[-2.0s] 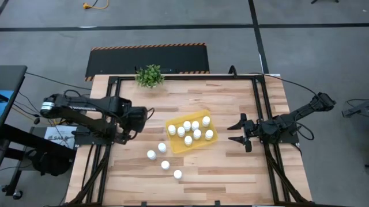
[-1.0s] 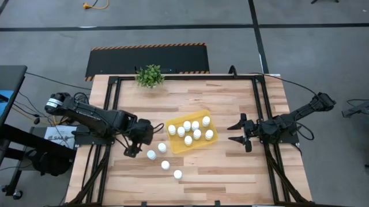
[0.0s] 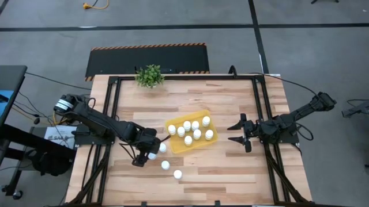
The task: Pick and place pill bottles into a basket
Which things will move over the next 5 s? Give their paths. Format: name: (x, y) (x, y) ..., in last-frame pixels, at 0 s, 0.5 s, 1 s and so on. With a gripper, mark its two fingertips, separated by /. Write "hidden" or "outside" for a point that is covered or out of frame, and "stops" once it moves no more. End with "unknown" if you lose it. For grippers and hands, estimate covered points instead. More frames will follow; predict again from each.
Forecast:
robot's left gripper: (153, 147)/(149, 159) (155, 150)/(151, 161) (155, 149)/(151, 160) (154, 150)/(152, 157) (149, 145)/(148, 151) (170, 131)/(169, 138) (182, 131)/(181, 138) (182, 136)/(182, 142) (182, 139)/(181, 145) stops

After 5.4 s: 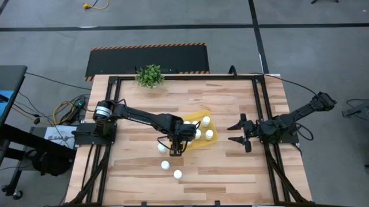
robot's left gripper: (181, 139)/(180, 147) (169, 129)/(167, 138) (134, 120)/(133, 129) (146, 131)/(146, 139) (155, 137)/(154, 147) (162, 140)/(161, 151) (163, 142)/(162, 152) (163, 141)/(162, 151) (163, 141)/(162, 151) (163, 143)/(163, 149) (160, 140)/(160, 146)

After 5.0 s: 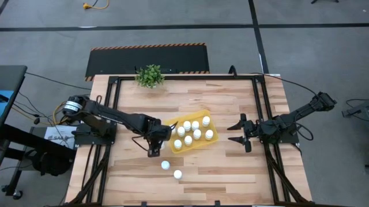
white pill bottle: (161, 144) hidden hidden hidden hidden hidden (175, 139) stops
robot's left gripper: (160, 140)/(160, 146) (166, 130)/(165, 136) (173, 129)/(172, 136) (173, 130)/(173, 137) (175, 131)/(175, 138) (175, 133)/(174, 139) (175, 133)/(175, 140) (175, 134)/(175, 140) stops

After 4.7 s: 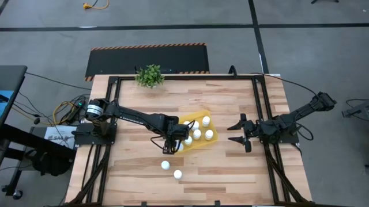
robot's left gripper: (175, 135)/(175, 142) (176, 135)/(175, 143) (175, 132)/(173, 141) (153, 131)/(150, 141) (157, 146)/(156, 155) (165, 156)/(163, 165) (164, 159)/(163, 169) (168, 160)/(166, 172) (169, 159)/(166, 170) (169, 158)/(167, 169) (167, 162)/(166, 169)

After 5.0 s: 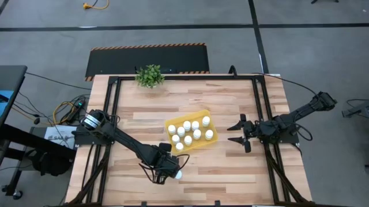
robot's left gripper: (167, 162)/(166, 169) (166, 163)/(164, 170) (175, 135)/(174, 142) (192, 114)/(190, 121) (199, 110)/(197, 116) (204, 110)/(202, 116) (203, 113)/(201, 118) (202, 111)/(200, 117) (202, 113)/(200, 119) stops

